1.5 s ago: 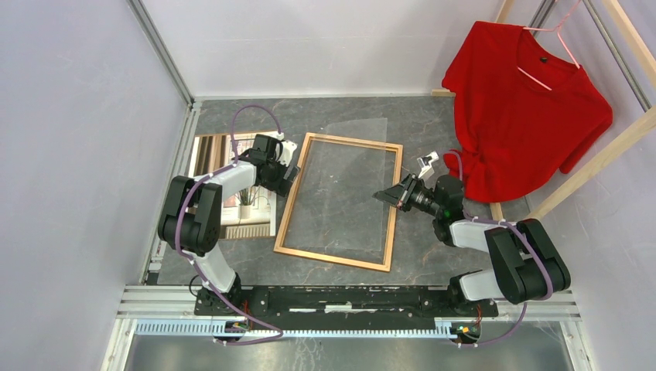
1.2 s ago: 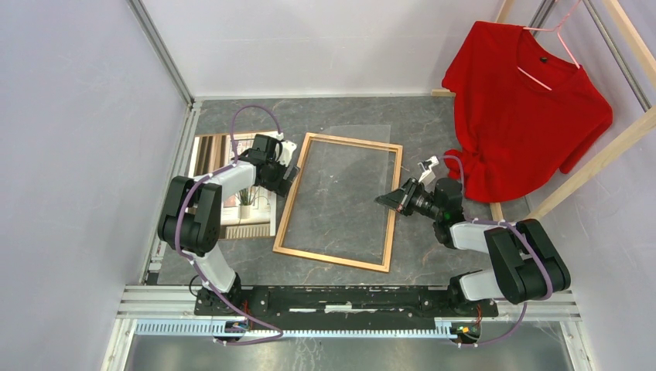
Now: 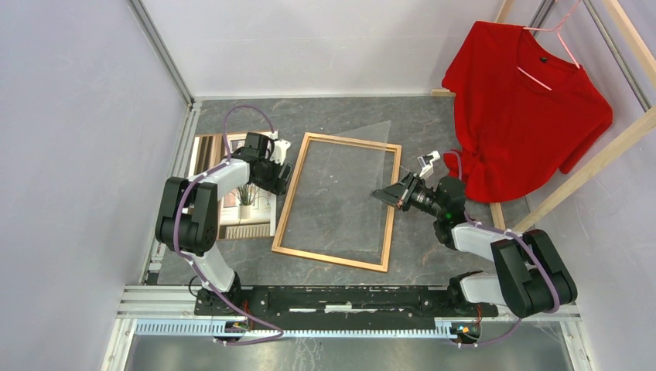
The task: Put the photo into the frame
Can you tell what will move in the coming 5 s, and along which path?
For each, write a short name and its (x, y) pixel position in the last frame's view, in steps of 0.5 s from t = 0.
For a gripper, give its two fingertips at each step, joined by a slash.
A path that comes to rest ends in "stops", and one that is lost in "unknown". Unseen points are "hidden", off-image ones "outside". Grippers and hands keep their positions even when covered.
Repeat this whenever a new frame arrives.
clear plastic pane: (337, 192) (337, 195) (337, 197) (336, 194) (335, 195) (334, 190) (330, 175) (327, 160) (329, 176) (334, 193) (336, 196)
robot's left gripper: (268, 184)/(285, 192) (268, 184)/(284, 192) (268, 185)/(283, 192) (268, 185)/(283, 192) (268, 185)/(283, 192) (269, 185)/(283, 192) (262, 183)/(275, 188) (251, 179)/(264, 182) (232, 175)/(247, 176) (242, 183)/(257, 185) (244, 183)/(259, 186)
robot's right gripper: (371, 194)/(371, 194) (373, 200)/(373, 200) (375, 208)/(375, 208) (374, 199)/(374, 199) (374, 201)/(374, 201) (369, 193)/(369, 193) (368, 184)/(368, 184) (363, 167)/(363, 167) (366, 196)/(366, 196) (369, 202)/(369, 202) (374, 205)/(374, 205)

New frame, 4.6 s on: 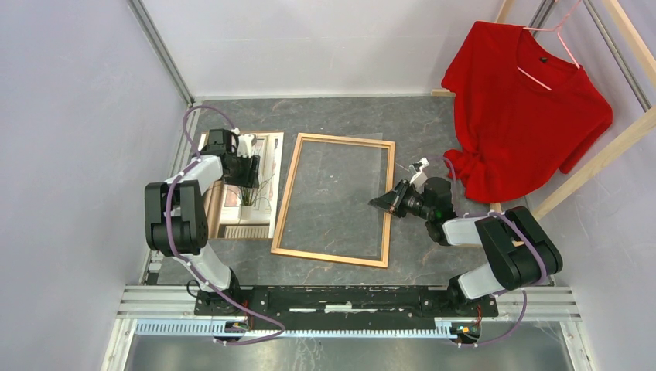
robot's left gripper: (244, 183)/(258, 186) (244, 183)/(259, 186) (244, 183)/(258, 186) (245, 184)/(259, 187) (261, 188)/(274, 192) (265, 187)/(279, 192) stops
robot's right gripper: (370, 202)/(370, 202) (374, 205)/(374, 205) (376, 207)/(376, 207) (377, 206)/(377, 206) (374, 200)/(374, 200) (372, 198)/(372, 198) (367, 194)/(367, 194) (368, 199)/(369, 200) (362, 198)/(376, 204) (361, 202)/(383, 203) (362, 197)/(388, 193)

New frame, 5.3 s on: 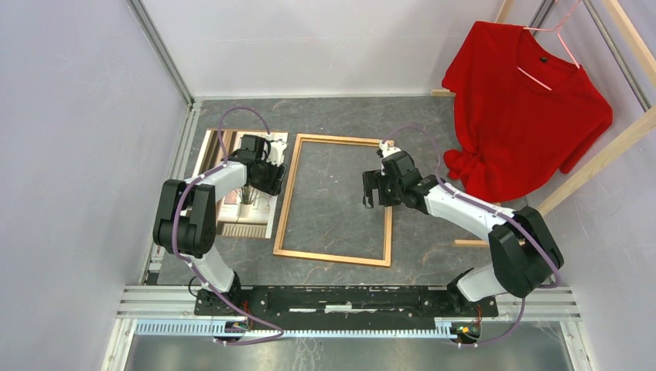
wooden picture frame: (338, 198) (338, 198) (341, 198) (351, 199) stops
clear plastic pane: (338, 198) (338, 198) (341, 198) (351, 199) stops
robot's left gripper: (267, 186)/(280, 192) (267, 186)/(280, 192) (273, 186)/(286, 193) (286, 182)/(298, 190) (198, 158)/(223, 158) (157, 168)/(182, 166) (167, 180)/(190, 179) (182, 177)/(203, 177) stops
robot's right gripper: (365, 201)/(390, 197) (374, 227)/(389, 224) (385, 213)/(405, 213) (385, 210)/(405, 211) (294, 171)/(314, 168) (273, 182)/(293, 180) (273, 177)/(294, 176) (273, 173)/(293, 174) (273, 174)/(292, 175) (267, 169)/(286, 170) (276, 177)/(296, 178)

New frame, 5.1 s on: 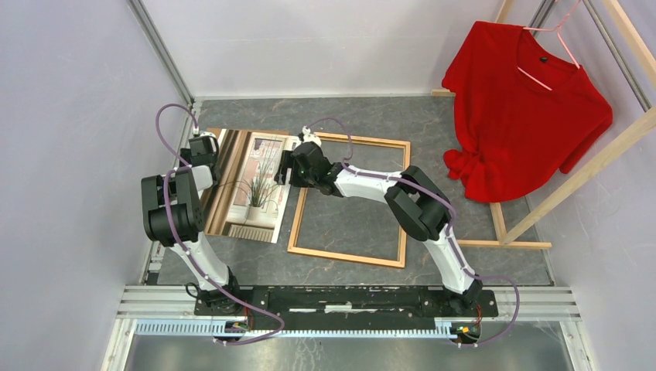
photo of a potted plant: (248, 184) (248, 184) (247, 183) (247, 182) (255, 174) (351, 113) (422, 159) (394, 206) (367, 208) (352, 205) (360, 200)
robot's left gripper: (183, 176)/(203, 177) (184, 176)/(203, 177) (184, 176)/(203, 177) (185, 176)/(203, 177) (179, 177)/(204, 179) (185, 186)/(212, 190) (188, 187)/(215, 190) stops
robot's right gripper: (276, 178)/(297, 179) (275, 176)/(295, 179) (273, 176)/(291, 177) (268, 172)/(280, 173) (282, 168)/(282, 168) (382, 113)/(382, 113) (411, 152)/(411, 152) (352, 205)/(352, 205) (332, 198)/(332, 198) (325, 175)/(325, 175) (338, 171)/(338, 171)

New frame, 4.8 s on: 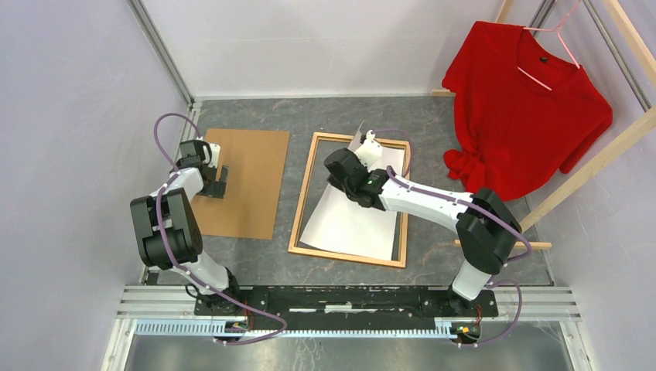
brown backing board: (240, 183) (240, 183) (240, 183) (240, 183) (240, 183) (241, 183) (242, 183) (243, 182) (239, 178) (239, 174) (254, 177)
robot's left gripper: (189, 191)/(216, 195) (189, 191)/(216, 195) (189, 191)/(216, 195) (189, 191)/(216, 195) (184, 188)/(212, 191) (154, 184)/(178, 183) (160, 186)/(184, 185) (172, 181)/(195, 183) (172, 180)/(194, 183) (182, 178)/(204, 182) (199, 181)/(221, 187)
robot's right gripper: (335, 173)/(335, 173) (338, 175)/(338, 175) (333, 178)/(333, 178) (317, 176)/(343, 181) (298, 167)/(324, 170) (265, 186)/(288, 187) (263, 184)/(286, 187) (263, 180)/(285, 186) (262, 170)/(278, 181) (244, 171)/(252, 181) (273, 178)/(274, 179)

